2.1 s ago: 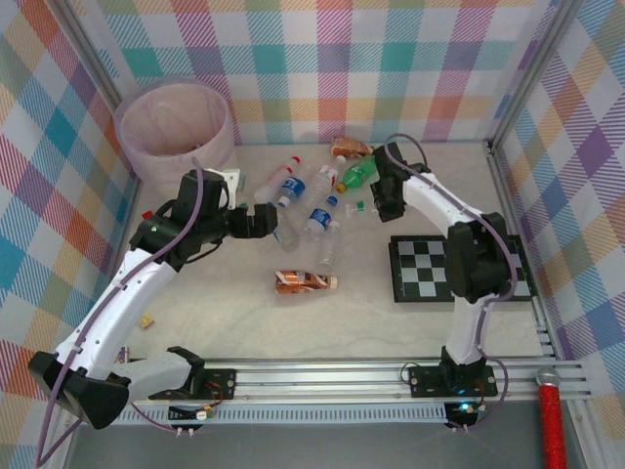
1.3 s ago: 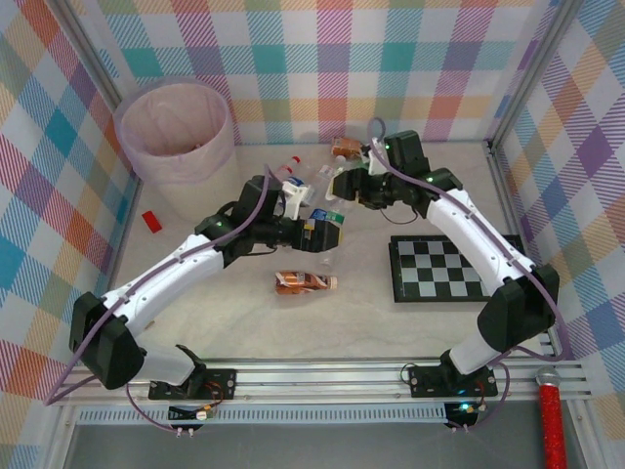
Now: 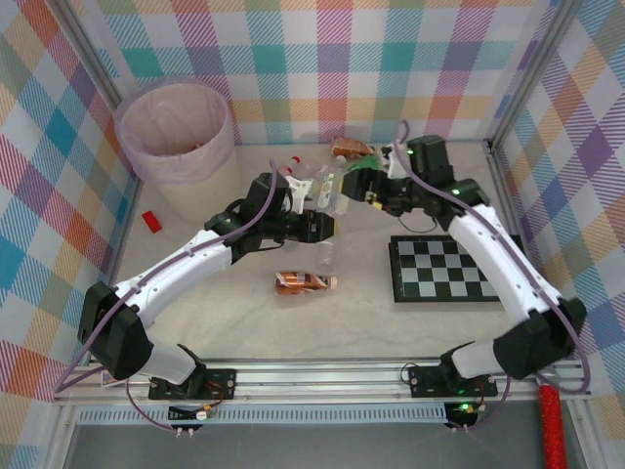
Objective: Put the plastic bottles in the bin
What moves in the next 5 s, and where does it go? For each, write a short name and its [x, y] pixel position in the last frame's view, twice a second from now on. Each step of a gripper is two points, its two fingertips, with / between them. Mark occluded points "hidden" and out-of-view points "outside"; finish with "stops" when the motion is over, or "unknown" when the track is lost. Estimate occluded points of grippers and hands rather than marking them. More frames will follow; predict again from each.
square clear bottle with green label: [330, 198] [251, 108] [173, 83] [182, 125] hidden hidden hidden hidden hidden hidden hidden
robot's left gripper: [327, 226]/[336, 227] [254, 138]/[265, 136] [178, 108]/[189, 103] [182, 135]/[192, 130] [179, 144]/[199, 135] [168, 135]/[197, 124] [186, 128]/[230, 133] [257, 245]/[285, 266] [278, 264]/[299, 288] [287, 275]/[305, 296] [292, 283]/[302, 296]
robot's right gripper: [342, 189]/[367, 199] [365, 219]/[392, 230] [367, 235]/[395, 246] [369, 245]/[398, 256] [370, 249]/[399, 260] stops

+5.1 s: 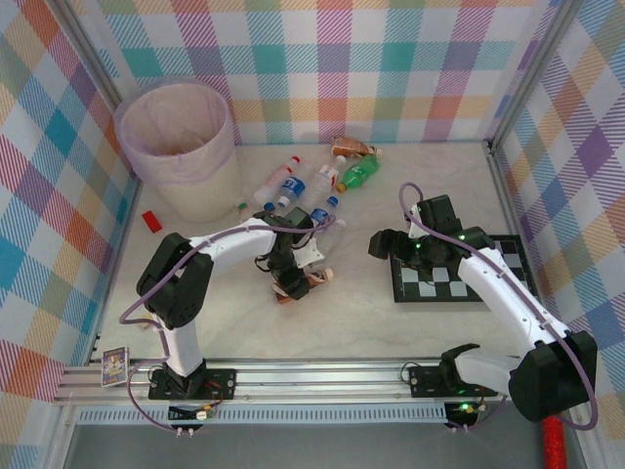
brown coffee bottle: [302, 284] [298, 252] [245, 136] [215, 131] [186, 126] [187, 136] [197, 133] stops
robot's left gripper: [290, 282]/[300, 295] [285, 252]/[296, 266] [235, 148]/[253, 153] [180, 118]/[195, 112] [176, 129]/[191, 123] [177, 148]/[198, 142] [173, 139]/[205, 134] [142, 114]/[189, 113] [202, 219]/[237, 209] [233, 227]/[264, 214] [243, 239]/[268, 228]

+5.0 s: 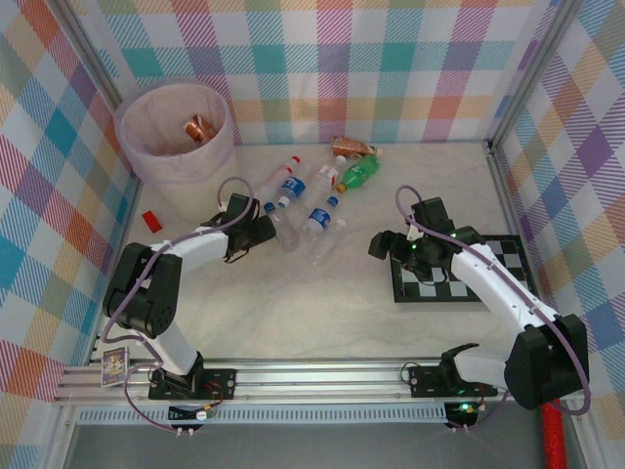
clear bottle with green and white cap: [256, 228] [255, 226] [252, 209] [218, 169] [178, 126] [167, 116] [171, 123] [175, 130] [186, 135] [191, 135] [192, 135]
robot's left gripper: [243, 240]/[267, 229] [248, 238]/[264, 232] [243, 227]/[260, 224] [228, 187]/[247, 189] [169, 139]/[189, 135] [146, 112]/[164, 106] [163, 132]/[180, 128] [164, 138]/[187, 134] [161, 138]/[195, 134] [183, 130]/[226, 135] [276, 217]/[307, 229]

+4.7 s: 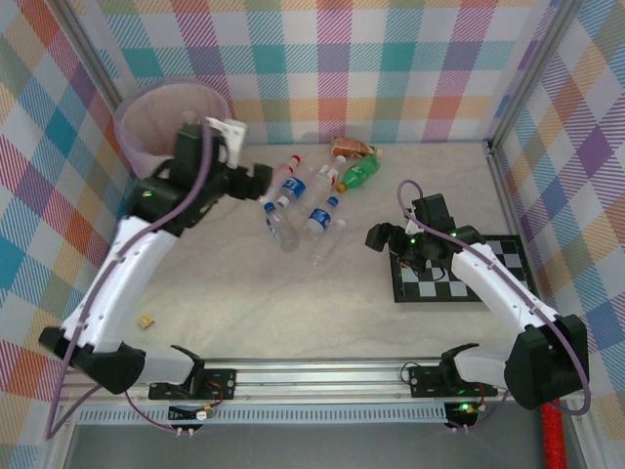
unlabelled clear bottle with white cap: [328, 242] [328, 242] [328, 242] [328, 242] [327, 242] [315, 229] [257, 166] [200, 104] [184, 100] [191, 129] hidden
robot's left gripper: [225, 160]/[264, 170] [291, 232]/[320, 243] [307, 241]/[334, 250] [313, 240]/[338, 249] [312, 250]/[330, 257] [313, 246]/[327, 252] [295, 182]/[308, 184] [191, 123]/[203, 118] [182, 129]/[195, 125] [176, 142]/[203, 137] [164, 140]/[198, 134]
robot's right gripper: [369, 243]/[397, 258] [373, 253]/[401, 269] [378, 253]/[406, 269] [380, 249]/[409, 265] [384, 244]/[413, 261] [386, 244]/[415, 261] [383, 242]/[412, 258] [379, 241]/[408, 256] [379, 245]/[407, 259] stops

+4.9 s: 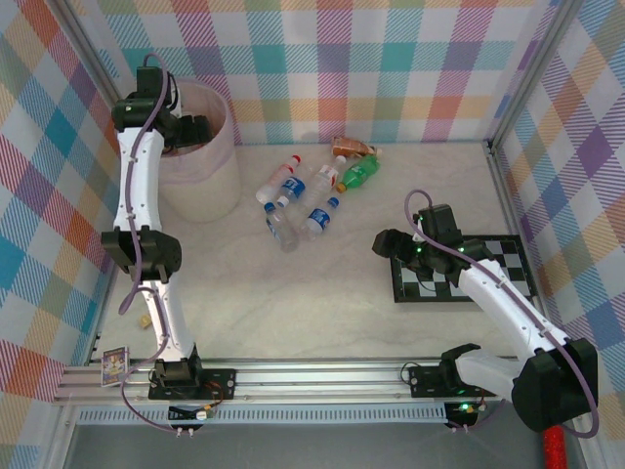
clear bottle with blue cap: [281, 228] [281, 228] [281, 228] [281, 228] [280, 228] [278, 212] [241, 146] [188, 100] [166, 108] [167, 138] [168, 150]
robot's left gripper: [169, 142]/[201, 136] [126, 117]/[167, 108] [220, 187]/[254, 185] [259, 230]/[290, 222] [270, 236]/[293, 230] [270, 229]/[287, 226] [254, 161]/[273, 161] [171, 109]/[191, 104] [157, 120]/[174, 113] [160, 136]/[188, 125] [141, 122]/[177, 110]
robot's right gripper: [378, 246]/[406, 261] [371, 238]/[398, 253] [336, 207]/[362, 223] [332, 206]/[357, 224] [335, 212]/[361, 229] [340, 213]/[367, 229] [366, 173]/[391, 194] [363, 161]/[384, 182] [355, 163]/[375, 183] [349, 166]/[369, 184] [357, 172]/[371, 184]

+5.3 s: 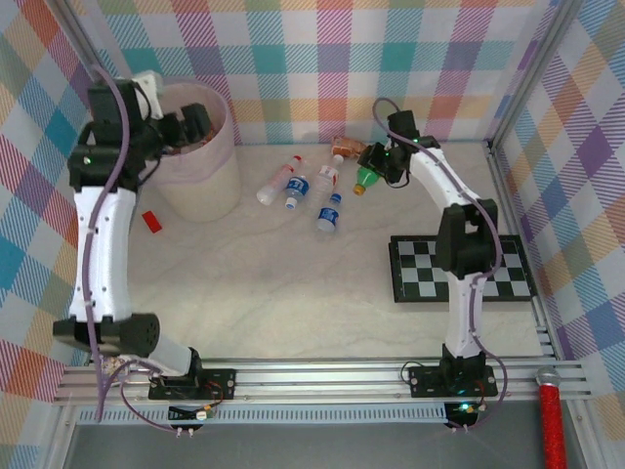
green bottle with yellow cap: [370, 170] [338, 173] [308, 198] [303, 193] [297, 180] [256, 134] [183, 109] [169, 131] [171, 143] stops
robot's left gripper: [166, 126]/[202, 116] [268, 192]/[290, 183] [288, 185]/[303, 172] [295, 186]/[306, 178] [292, 175]/[303, 167] [247, 117]/[261, 110] [143, 87]/[160, 75] [153, 120]/[171, 113] [157, 132]/[185, 124] [154, 124]/[191, 116] [131, 114]/[174, 105]
robot's right gripper: [363, 164]/[377, 174] [329, 172]/[338, 176] [302, 203]/[307, 196] [295, 200]/[299, 195] [296, 197]/[304, 187] [342, 189]/[356, 179] [352, 214]/[370, 208] [356, 212]/[377, 208] [360, 206]/[385, 209] [372, 178]/[398, 196] [371, 152]/[387, 180]

